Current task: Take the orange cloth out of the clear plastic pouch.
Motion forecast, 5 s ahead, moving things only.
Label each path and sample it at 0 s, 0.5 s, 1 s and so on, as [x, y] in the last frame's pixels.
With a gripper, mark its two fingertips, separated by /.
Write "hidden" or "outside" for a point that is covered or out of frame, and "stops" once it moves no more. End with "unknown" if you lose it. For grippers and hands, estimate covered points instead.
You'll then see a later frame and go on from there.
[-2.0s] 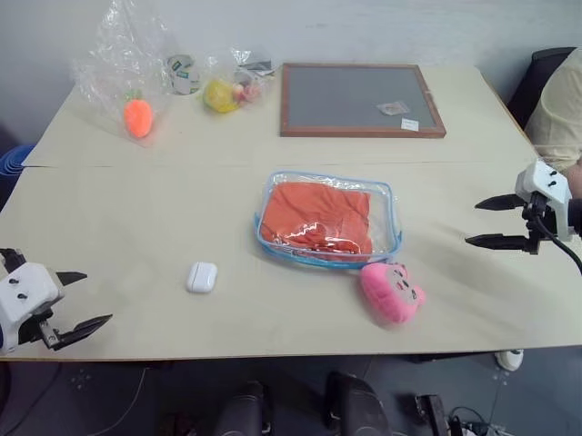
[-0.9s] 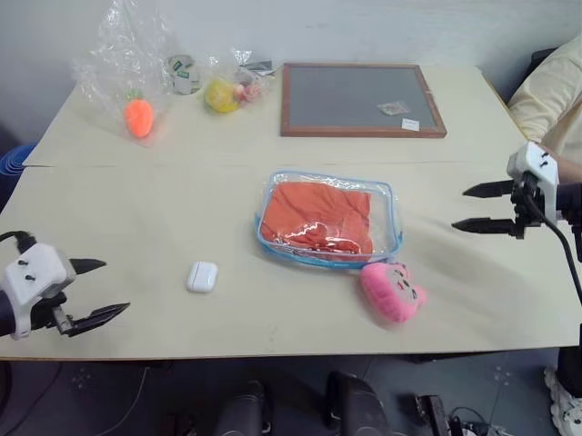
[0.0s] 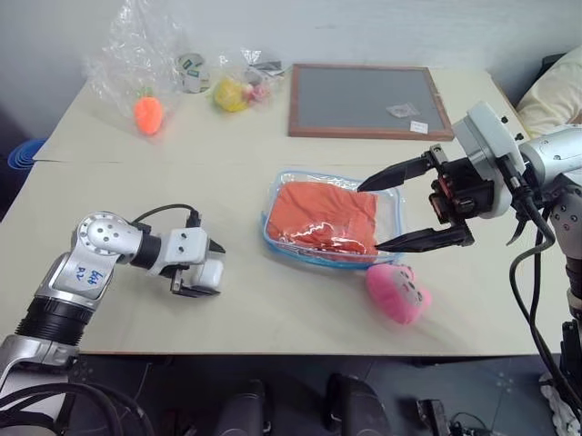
white earbud case: [209, 274] [202, 275] [65, 268] [31, 285] hidden [39, 278] [42, 275] [39, 277] [44, 274] [44, 274] hidden
clear plastic pouch with blue trim: [335, 221] [329, 220] [326, 220] [324, 220] [330, 220] [335, 221] [336, 221] [314, 227] [278, 235] [274, 230] [273, 232]
orange cloth: [323, 219] [318, 219] [316, 219] [313, 219] [318, 219] [323, 219] [324, 220] [302, 226] [268, 235] [264, 229] [263, 231]
pink plush keychain: [397, 292] [392, 292] [389, 291] [387, 290] [393, 292] [397, 293] [399, 294] [397, 292] [399, 285] [395, 283] [386, 285]
left gripper: [226, 253]/[221, 292] [219, 263]/[215, 292] [66, 252]/[93, 267] [34, 272]/[59, 280] [111, 241]/[131, 279] [246, 212]/[245, 255] [280, 227]/[276, 248] [254, 249]/[253, 254] [220, 262]/[219, 267] [214, 247]/[214, 263] [207, 234]/[215, 285]
right gripper: [356, 190]/[374, 247] [357, 183]/[369, 238] [322, 166]/[328, 222] [314, 168]/[320, 222] [350, 190]/[352, 237] [409, 213]/[403, 256] [429, 217]/[416, 259] [423, 219]/[412, 262] [406, 232]/[405, 278] [407, 235]/[407, 278] [413, 257]/[410, 292]

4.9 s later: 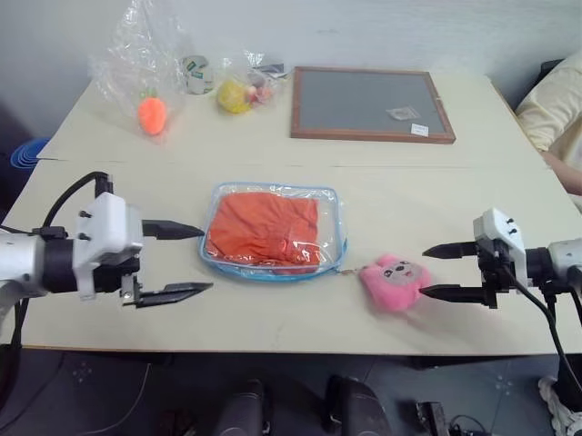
clear plastic pouch with blue trim: [273, 232] [272, 232] [271, 232] [271, 232] [270, 232] [265, 232] [261, 230] [274, 229] [282, 231] stops
pink plush keychain: [395, 283] [351, 294] [307, 304] [299, 309] [298, 312] [295, 311] [291, 305] [221, 282] [177, 268] [178, 274] [183, 271]
left gripper: [206, 233]/[214, 284] [213, 235]/[222, 287] [220, 238]/[230, 289] [242, 242]/[249, 293] [279, 266]/[277, 319] [303, 296]/[292, 337] [288, 298]/[286, 317] [212, 279]/[217, 287] [168, 262]/[177, 273] [167, 259]/[184, 286] [216, 217]/[222, 269]
right gripper: [422, 253]/[418, 291] [379, 272]/[376, 299] [336, 291]/[333, 306] [331, 290]/[335, 324] [345, 275]/[357, 325] [337, 242]/[346, 280] [328, 251]/[331, 265] [340, 253]/[341, 258] [351, 249]/[353, 261] [364, 233]/[369, 271] [374, 228]/[379, 274]

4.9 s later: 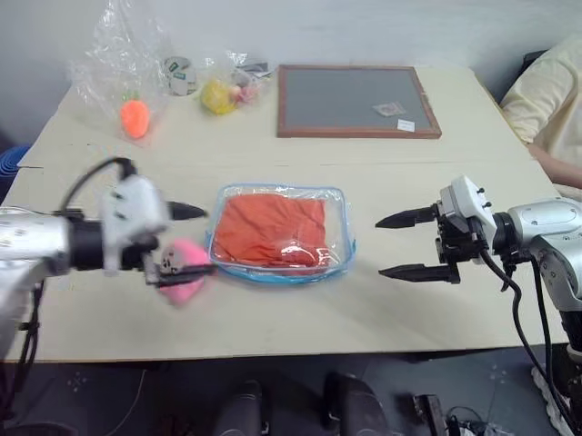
clear plastic pouch with blue trim: [281, 233] [284, 233] [299, 226] [303, 226] [303, 226] [302, 225] stops
orange cloth: [271, 232] [274, 232] [290, 227] [294, 227] [292, 226] [290, 226] [287, 226] [284, 225] [286, 225] [292, 225] [347, 213]
pink plush keychain: [183, 271] [184, 272] [202, 263] [209, 262] [213, 264] [214, 266] [211, 269] [210, 270] [210, 270] [217, 264] [222, 261]
left gripper: [208, 213]/[217, 268] [246, 230]/[241, 272] [262, 229]/[262, 238] [276, 236]/[277, 243] [283, 239]/[285, 246] [285, 237]/[288, 246] [284, 231]/[288, 242] [280, 233]/[287, 254] [280, 242]/[287, 272] [286, 221]/[291, 235] [281, 213]/[286, 219]
right gripper: [374, 226]/[378, 272] [376, 237]/[381, 284] [372, 232]/[375, 275] [314, 259]/[311, 264] [317, 250]/[309, 266] [313, 244]/[305, 262] [306, 242]/[300, 256] [300, 241]/[296, 250] [300, 242]/[297, 248] [298, 241]/[296, 247] [353, 224]/[352, 229]

